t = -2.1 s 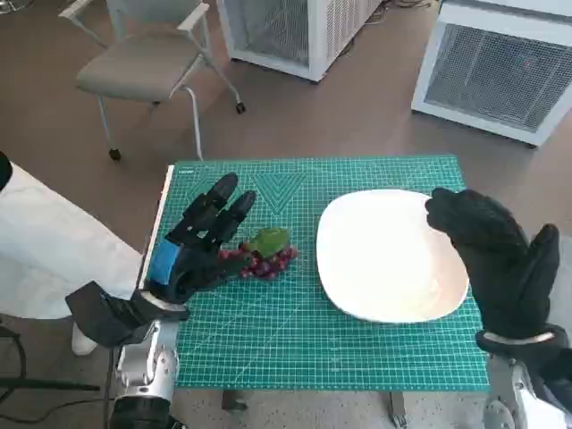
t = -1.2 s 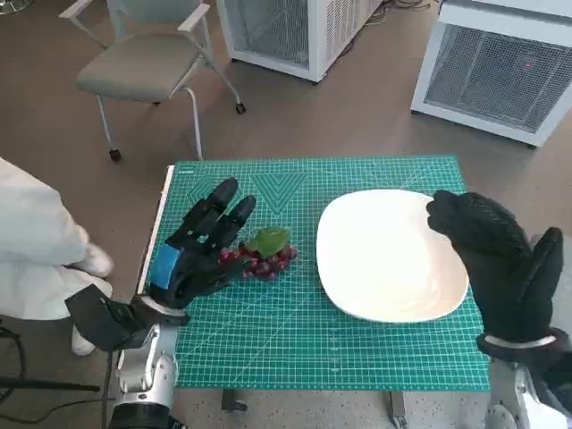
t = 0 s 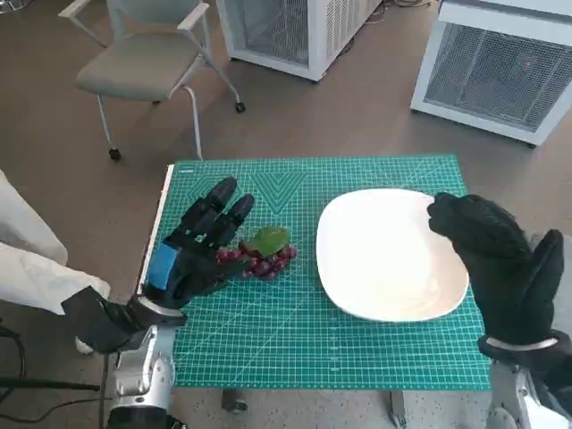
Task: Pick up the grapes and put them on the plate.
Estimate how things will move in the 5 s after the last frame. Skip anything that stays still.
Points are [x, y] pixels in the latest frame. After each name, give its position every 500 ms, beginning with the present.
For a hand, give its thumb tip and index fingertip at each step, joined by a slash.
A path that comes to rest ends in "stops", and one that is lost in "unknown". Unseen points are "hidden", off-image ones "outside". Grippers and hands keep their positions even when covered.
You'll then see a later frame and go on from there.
left black-gloved robot hand: [248, 263]/[250, 197] [248, 272]/[247, 199] [244, 284]/[255, 208] [252, 284]/[265, 215] [264, 277]/[272, 216] [263, 276]/[273, 222] [262, 275]/[273, 227] [261, 273]/[273, 225] [261, 269]/[275, 222] [261, 266]/[277, 226] [262, 264]/[279, 225]

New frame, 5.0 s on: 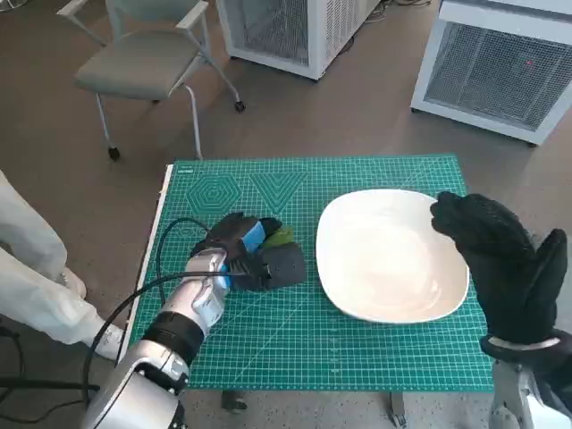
red grape bunch with green leaf: [257, 253] [258, 247] [258, 229] [257, 215] [259, 214] [261, 213] [317, 205] [373, 198] [391, 213] [395, 232] [384, 258]
left black-gloved robot hand: [262, 264]/[279, 225] [263, 257]/[280, 222] [263, 240]/[280, 212] [261, 229]/[280, 203] [260, 231]/[281, 202] [259, 232]/[282, 201] [311, 225]/[341, 194] [362, 217]/[401, 183] [381, 232]/[419, 200] [391, 247]/[429, 218] [398, 258]/[434, 207]
right black-gloved robot hand: [559, 232]/[444, 196] [558, 232]/[443, 196] [557, 232]/[442, 195] [558, 231]/[443, 193] [559, 232]/[443, 194] [559, 232]/[444, 194] [564, 238]/[448, 198] [570, 245]/[459, 204] [570, 247]/[462, 205] stops

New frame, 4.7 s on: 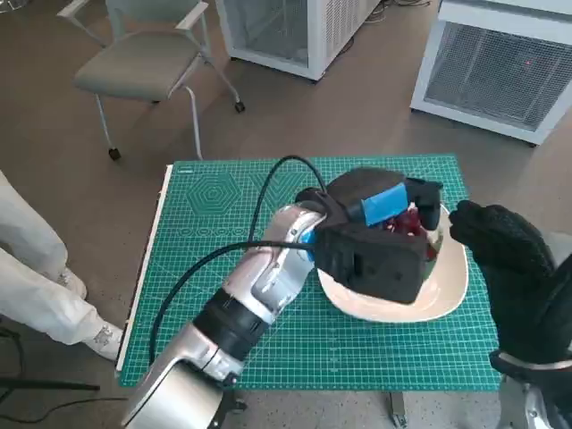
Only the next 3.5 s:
red grape bunch with green leaf: [395, 240] [377, 270] stops
left black-gloved robot hand: [393, 253]/[432, 224] [400, 261]/[436, 196] [368, 246]/[410, 171] [306, 245]/[329, 168] [267, 263]/[273, 182] [263, 273]/[261, 194] [265, 276]/[259, 202] [265, 267]/[261, 202]
right black-gloved robot hand: [570, 248]/[464, 205] [570, 248]/[463, 205] [570, 246]/[458, 203] [570, 246]/[455, 202] [568, 242]/[453, 201] [565, 239]/[451, 198] [562, 236]/[450, 197] [563, 234]/[450, 198]

